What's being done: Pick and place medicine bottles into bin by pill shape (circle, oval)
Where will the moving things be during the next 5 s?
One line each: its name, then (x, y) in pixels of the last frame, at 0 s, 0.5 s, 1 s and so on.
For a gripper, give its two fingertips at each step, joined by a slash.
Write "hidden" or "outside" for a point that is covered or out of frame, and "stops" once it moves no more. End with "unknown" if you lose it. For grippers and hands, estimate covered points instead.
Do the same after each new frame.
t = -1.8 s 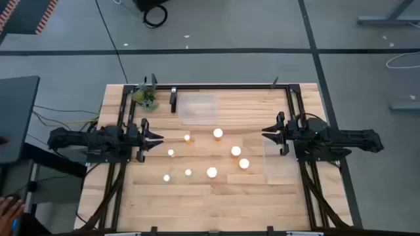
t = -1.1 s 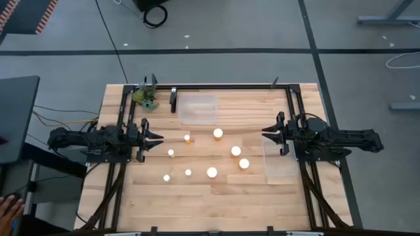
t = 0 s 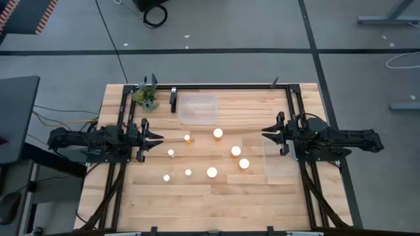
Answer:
robot's right gripper: (262, 134)/(261, 130) (262, 134)/(261, 130) (262, 134)/(261, 130) (262, 134)/(261, 130) (262, 129)/(262, 126) (262, 129)/(262, 126) (258, 131)/(258, 129) (253, 139)/(254, 136) (245, 141)/(246, 138) (234, 143)/(236, 137) (227, 144)/(230, 135)

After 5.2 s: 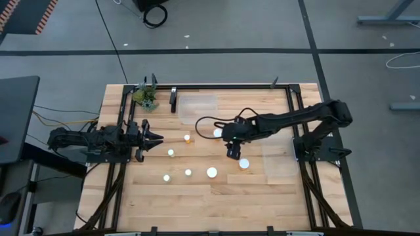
robot's right gripper: (226, 146)/(228, 137) (226, 151)/(229, 141) (226, 153)/(229, 139) (227, 156)/(230, 142) (228, 156)/(230, 142) (232, 158)/(233, 144) (232, 159)/(233, 145) (234, 161)/(234, 148) (235, 159)/(235, 149) (235, 157)/(236, 148) (235, 154)/(235, 144)

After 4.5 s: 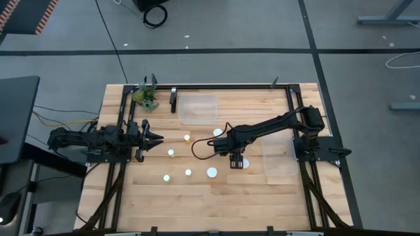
robot's right gripper: (235, 157)/(236, 148) (235, 154)/(235, 144) (234, 154)/(235, 144) (237, 152)/(237, 142) (245, 146)/(247, 136) (254, 149)/(258, 140) (262, 154)/(266, 146) (278, 153)/(284, 146) (281, 155)/(287, 149) (278, 155)/(284, 148) (274, 151)/(280, 144)

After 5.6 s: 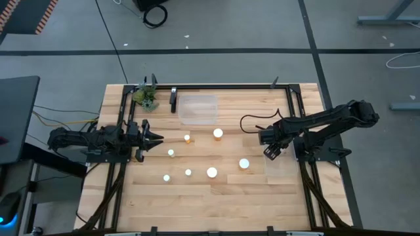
robot's right gripper: (275, 151)/(281, 145) (274, 152)/(281, 144) (273, 150)/(280, 142) (271, 147)/(279, 139) (264, 146)/(271, 137) (244, 149)/(249, 139) (236, 160)/(240, 149) (236, 167)/(239, 156) (239, 170)/(243, 159) (242, 170)/(245, 162) (247, 169)/(250, 161)

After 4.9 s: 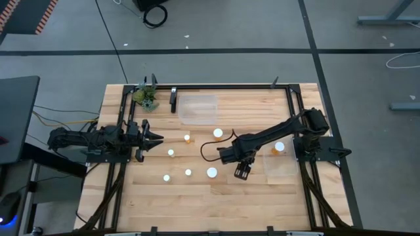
robot's right gripper: (246, 170)/(249, 162) (251, 166)/(254, 158) (262, 163)/(266, 155) (275, 166)/(281, 159) (282, 168)/(288, 162) (281, 169)/(287, 163) (283, 171)/(289, 165) (284, 172)/(290, 166) (284, 173)/(291, 166) (280, 170)/(287, 162) (272, 166)/(279, 158)

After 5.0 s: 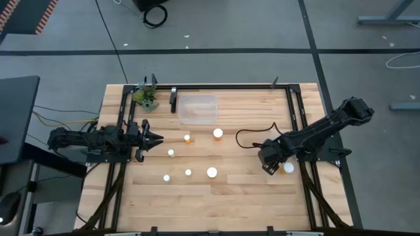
robot's right gripper: (272, 166)/(279, 158) (266, 160)/(273, 153) (266, 160)/(273, 153) (272, 157)/(279, 151) (268, 156)/(275, 149) (250, 153)/(255, 145) (224, 143)/(228, 134) (214, 141)/(216, 128) (213, 139)/(215, 126) (216, 140)/(218, 128) (218, 139)/(219, 130)

